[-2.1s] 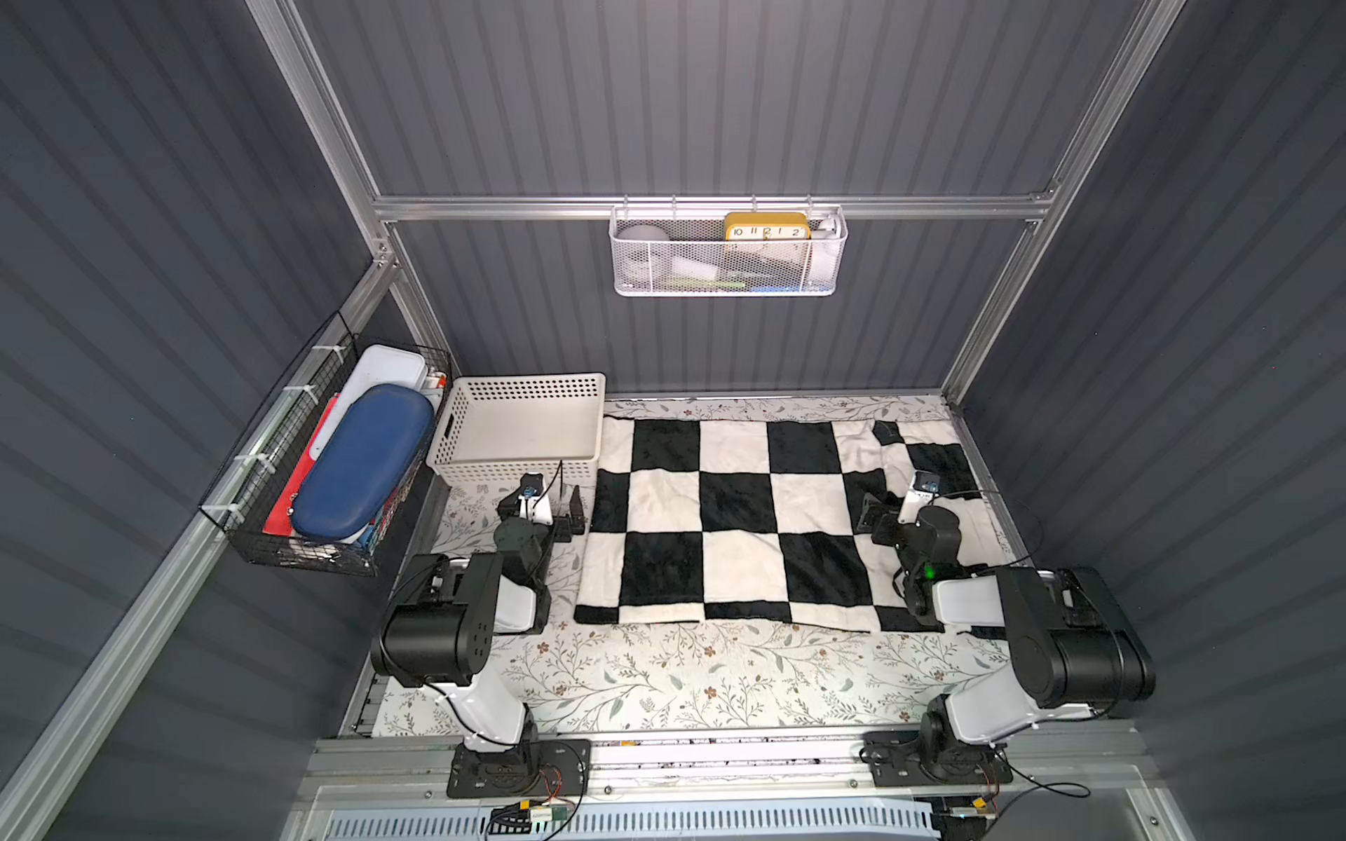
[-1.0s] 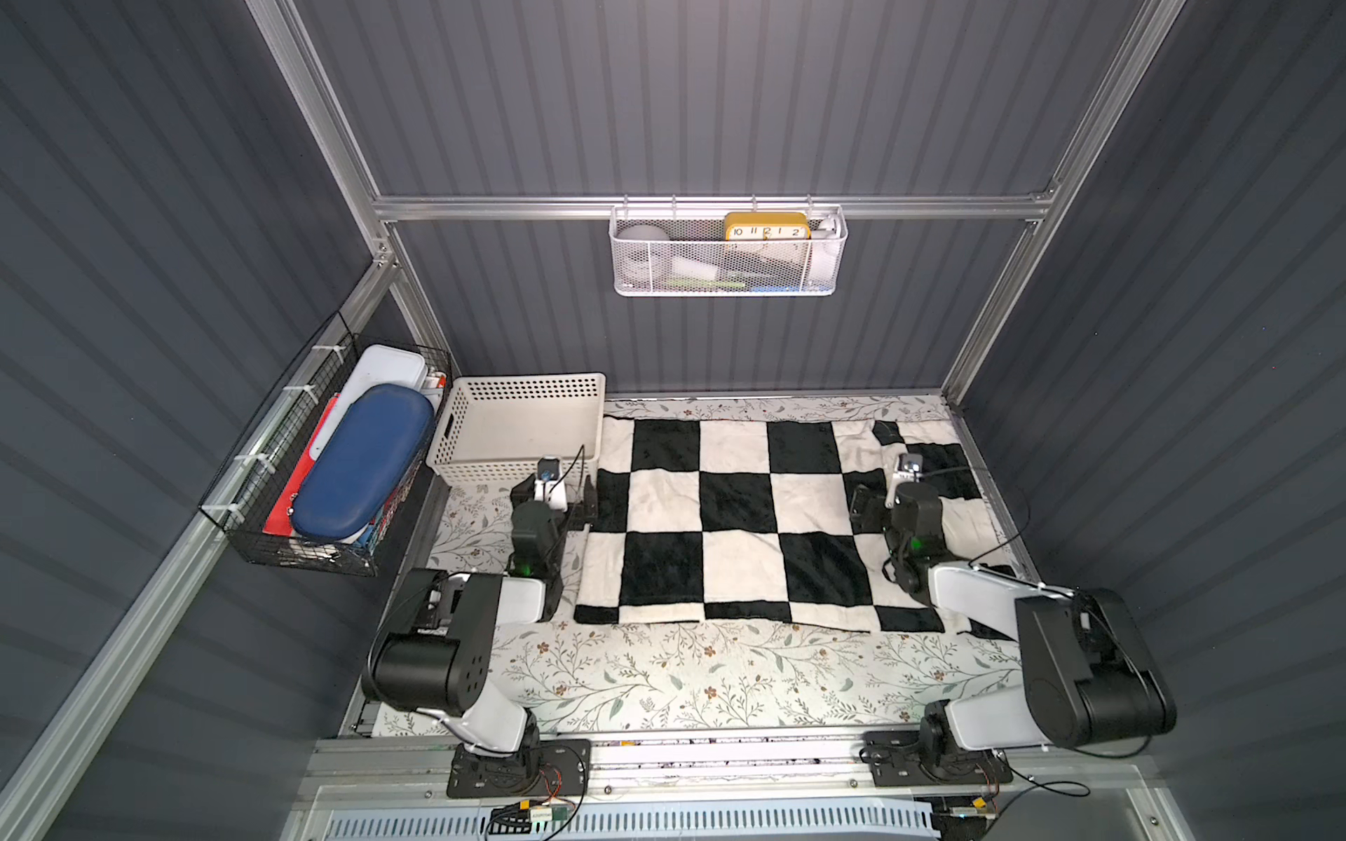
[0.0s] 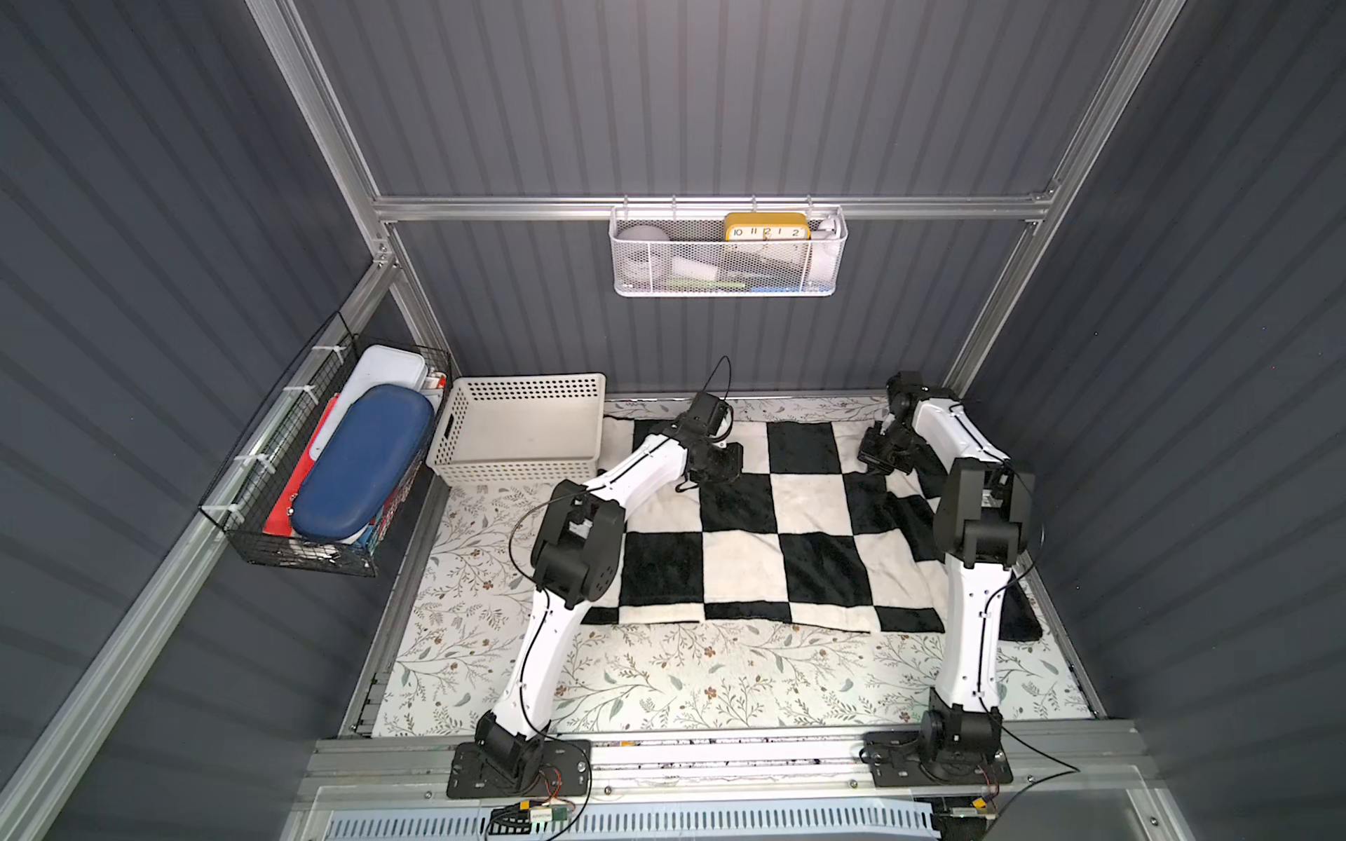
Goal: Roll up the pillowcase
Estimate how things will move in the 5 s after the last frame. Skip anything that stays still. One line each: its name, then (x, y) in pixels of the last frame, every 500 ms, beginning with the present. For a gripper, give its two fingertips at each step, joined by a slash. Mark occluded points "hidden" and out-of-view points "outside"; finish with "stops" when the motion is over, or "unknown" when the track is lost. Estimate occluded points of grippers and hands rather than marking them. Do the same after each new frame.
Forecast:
robot's left gripper: (738, 472)/(738, 472) (721, 498)/(721, 498) (725, 492)/(725, 492) (650, 485)/(671, 476) (584, 625)/(610, 584) (580, 625)/(597, 588) (579, 624)/(591, 601) (589, 589)/(589, 588) (586, 601)/(586, 601) (595, 589)/(595, 588) (610, 581)/(611, 580)
robot's right gripper: (867, 471)/(867, 471) (883, 476)/(883, 476) (901, 481)/(901, 481) (899, 479)/(902, 482) (868, 543)/(873, 546) (864, 541)/(869, 545) (862, 542)/(867, 545) (863, 541)/(868, 544) (889, 551)/(894, 556) (972, 609)/(975, 616) (1007, 630)/(1013, 645)

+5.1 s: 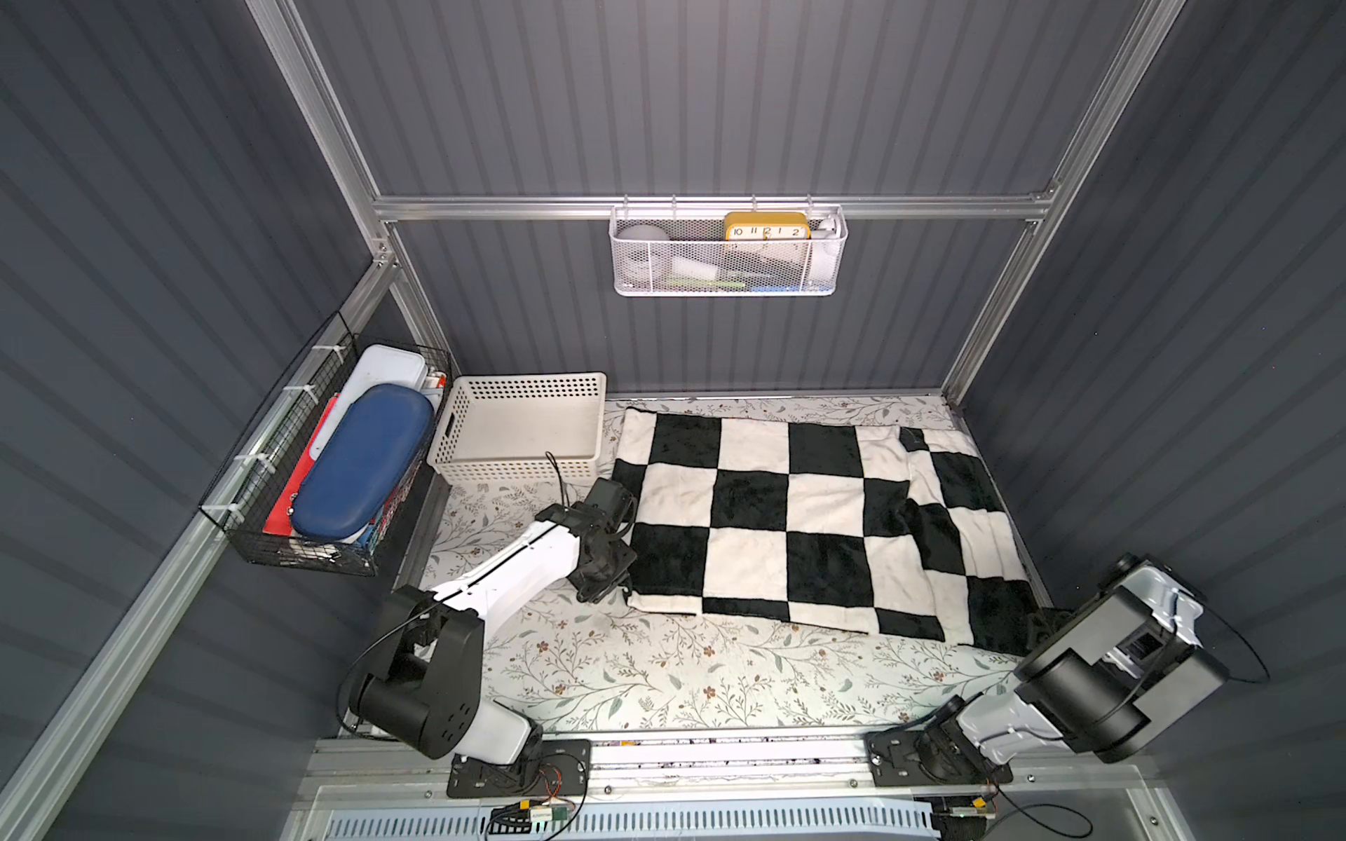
black and white checkered pillowcase: (814, 526) (814, 526) (814, 526) (814, 526) (813, 525) (811, 517) (808, 499) (809, 483) (808, 471) (804, 466) (800, 461)
robot's left gripper: (612, 579)/(613, 579) (619, 573)/(619, 573) (619, 571)/(619, 571) (617, 573)/(618, 573) (615, 573)/(616, 573) (598, 552)/(598, 552) (604, 478)/(604, 477) (615, 412)/(615, 412) (623, 385)/(623, 385) (624, 395)/(624, 395) (611, 401)/(640, 374)
robot's right gripper: (1030, 649)/(1049, 691) (1031, 620)/(1057, 677) (1014, 624)/(1035, 667) (1008, 628)/(1028, 665) (1010, 640)/(1010, 640) (1011, 599)/(1011, 599) (1021, 530)/(1021, 530) (1004, 481)/(1004, 482) (988, 455)/(988, 455) (975, 429)/(975, 430) (960, 410)/(973, 439)

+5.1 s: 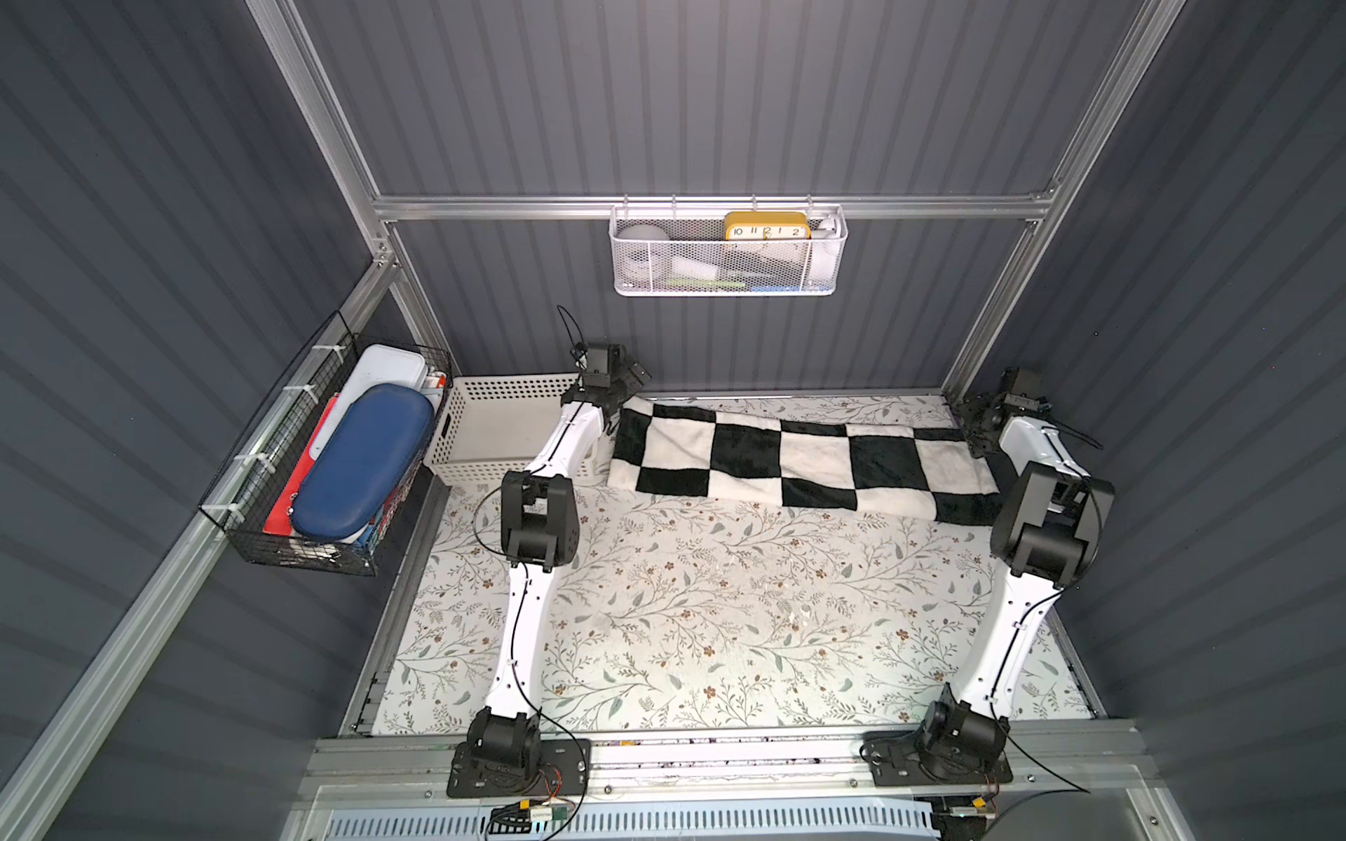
black and white checkered pillowcase: (799, 460) (799, 460) (799, 482) (799, 509) (799, 536) (797, 536) (791, 540) (792, 546) stops
robot's left gripper: (610, 397)/(640, 370) (677, 391)/(677, 391) (656, 459)/(656, 459) (669, 505)/(669, 505) (702, 662)/(702, 662) (717, 587)/(717, 587) (709, 591)/(709, 591) (741, 615)/(741, 615) (781, 608)/(781, 608) (739, 505)/(739, 505) (728, 564)/(728, 564)
robot's right gripper: (959, 410)/(972, 439) (857, 435)/(857, 435) (778, 447)/(778, 447) (787, 485)/(787, 485) (810, 527)/(810, 527) (916, 508)/(916, 508) (897, 477)/(897, 477) (849, 446)/(849, 446) (879, 469)/(896, 480) (863, 512)/(863, 512) (851, 445)/(851, 445)

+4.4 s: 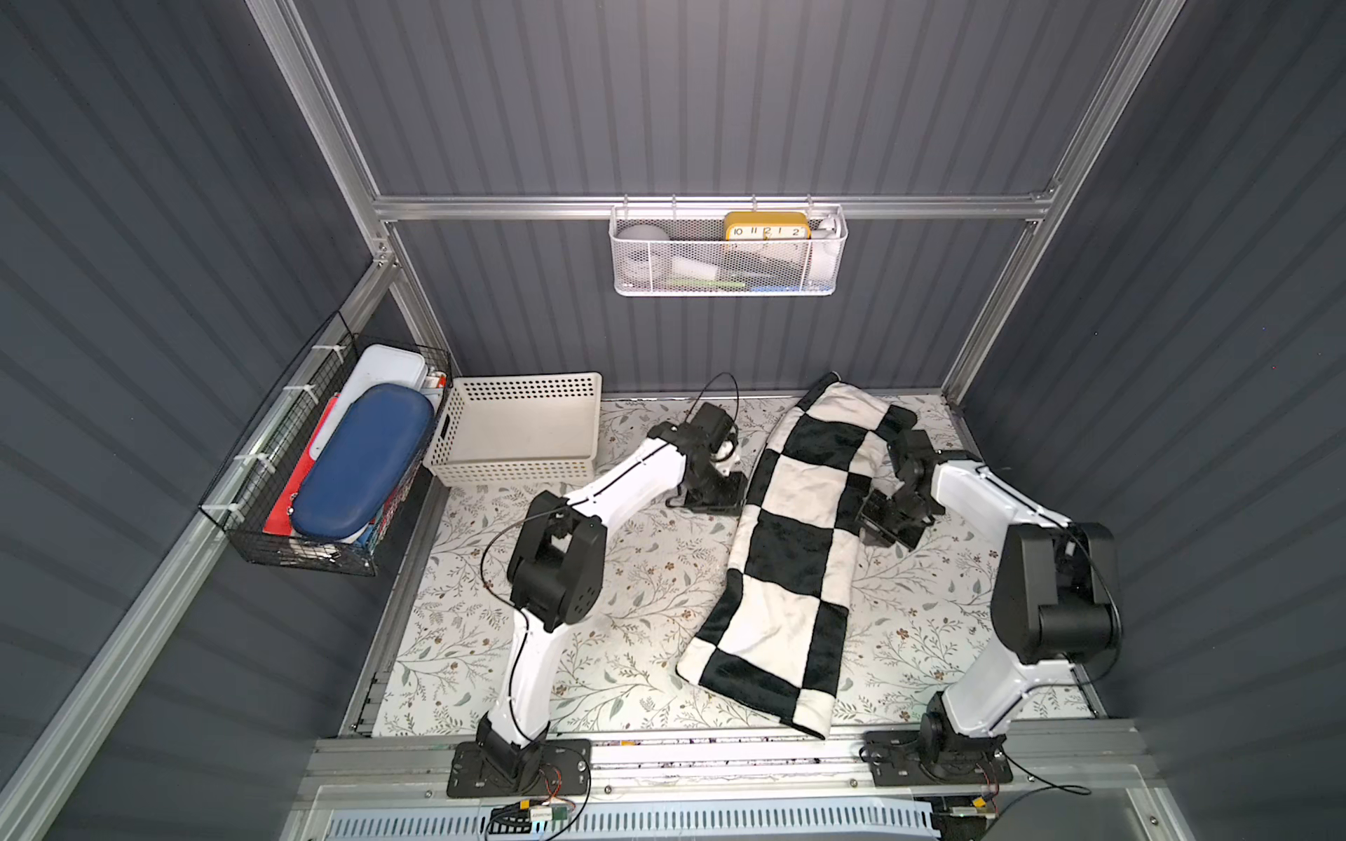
black and white checkered pillowcase: (795, 555) (791, 555) (786, 555) (776, 555) (776, 555) (776, 555) (776, 554) (776, 553) (777, 549) (778, 538) (779, 533)
robot's left gripper: (739, 514)/(739, 514) (726, 563)/(726, 563) (735, 541)/(735, 541) (696, 516)/(716, 515) (661, 590)/(695, 590) (667, 668)/(709, 669) (678, 682)/(702, 683) (694, 679)/(699, 680) (674, 634)/(716, 640) (679, 633)/(720, 636) (700, 614)/(741, 618)
robot's right gripper: (865, 540)/(865, 540) (860, 437)/(860, 437) (824, 438)/(824, 438) (803, 418)/(815, 430) (827, 536)/(852, 550) (826, 668)/(860, 688) (820, 699)/(852, 719) (823, 699)/(830, 703) (821, 697)/(822, 698) (807, 647)/(808, 648) (824, 626)/(824, 627)

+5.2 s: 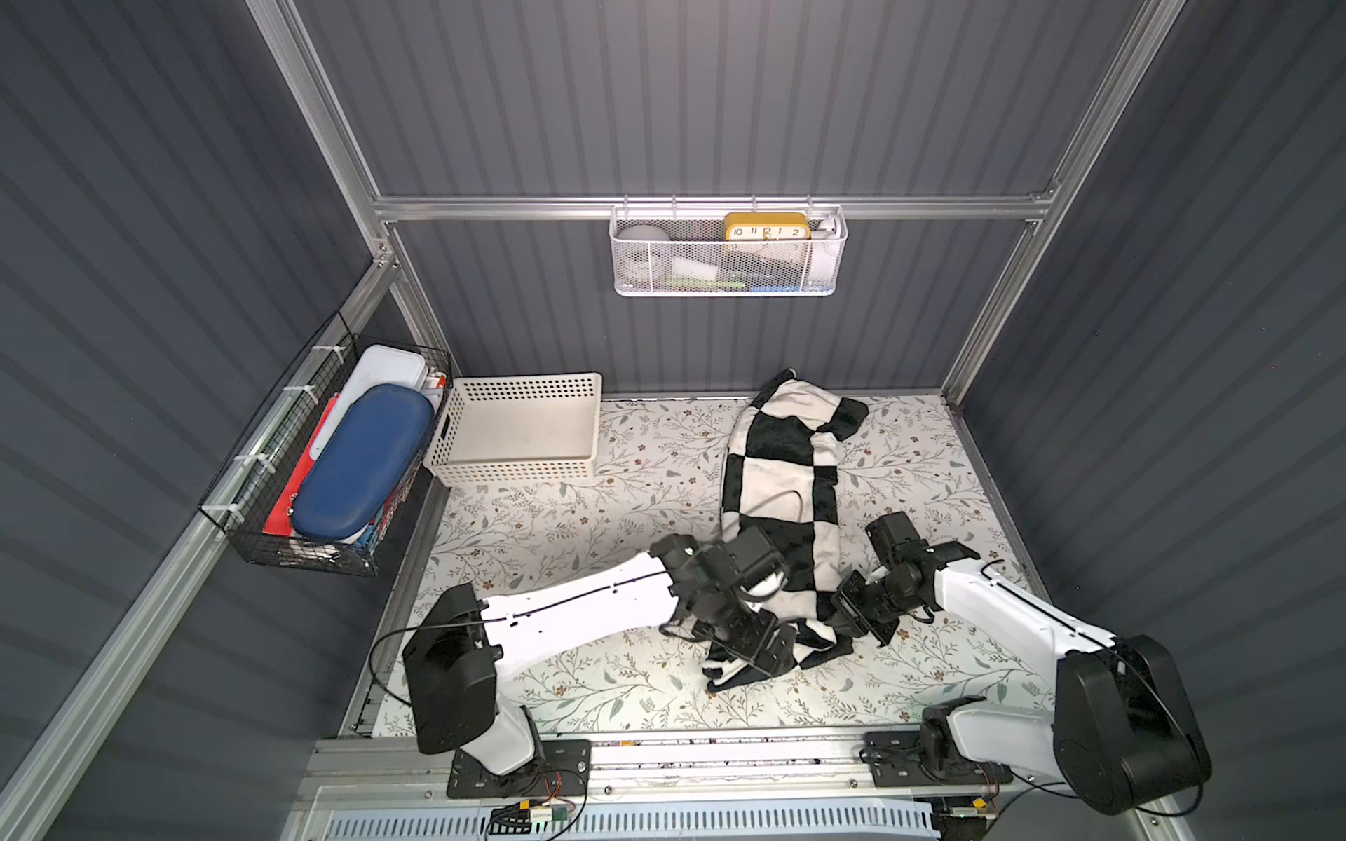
robot's left gripper: (734, 635)/(785, 662) (745, 600)/(781, 650) (755, 632)/(781, 686) (742, 658)/(760, 695) (749, 680)/(753, 687) (765, 657)/(766, 658) (760, 624)/(762, 628) (752, 579)/(761, 595) (745, 530)/(755, 541) (739, 603)/(739, 603) (723, 638)/(758, 657)
robot's right gripper: (826, 626)/(827, 626) (824, 627)/(824, 628) (823, 628)/(824, 629) (823, 627)/(824, 628) (828, 631)/(828, 631) (840, 641)/(841, 642) (845, 634)/(846, 635) (842, 622)/(848, 631) (857, 587)/(862, 594) (818, 633)/(818, 633) (800, 598)/(800, 598)

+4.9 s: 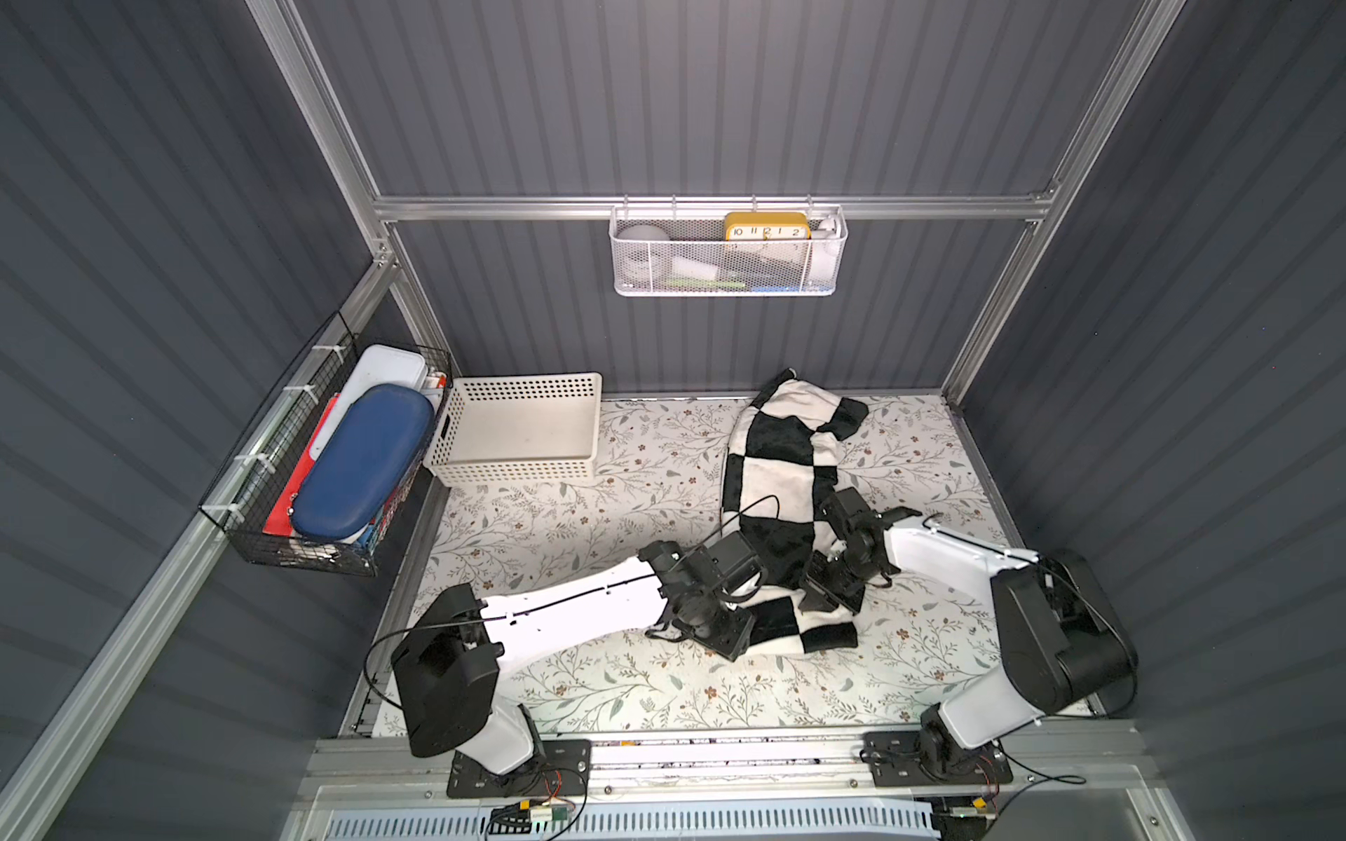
black and white checkered pillowcase: (784, 524) (784, 524) (784, 524) (783, 524) (782, 524) (784, 525) (789, 524) (789, 515) (794, 504) stops
robot's left gripper: (720, 633)/(744, 647) (718, 646)/(758, 665) (709, 617)/(750, 632) (727, 585)/(767, 600) (699, 543)/(742, 553) (692, 541)/(734, 552) (704, 552)/(743, 563) (718, 537)/(755, 551) (714, 539)/(751, 554) (701, 520)/(740, 536) (750, 549)/(772, 566)
robot's right gripper: (802, 606)/(802, 606) (802, 598)/(802, 598) (805, 588)/(820, 600) (814, 631)/(842, 664) (795, 621)/(816, 654) (794, 639)/(796, 643) (820, 627)/(822, 632) (808, 586)/(816, 604) (816, 570)/(817, 572) (813, 542)/(818, 551) (810, 540)/(819, 556)

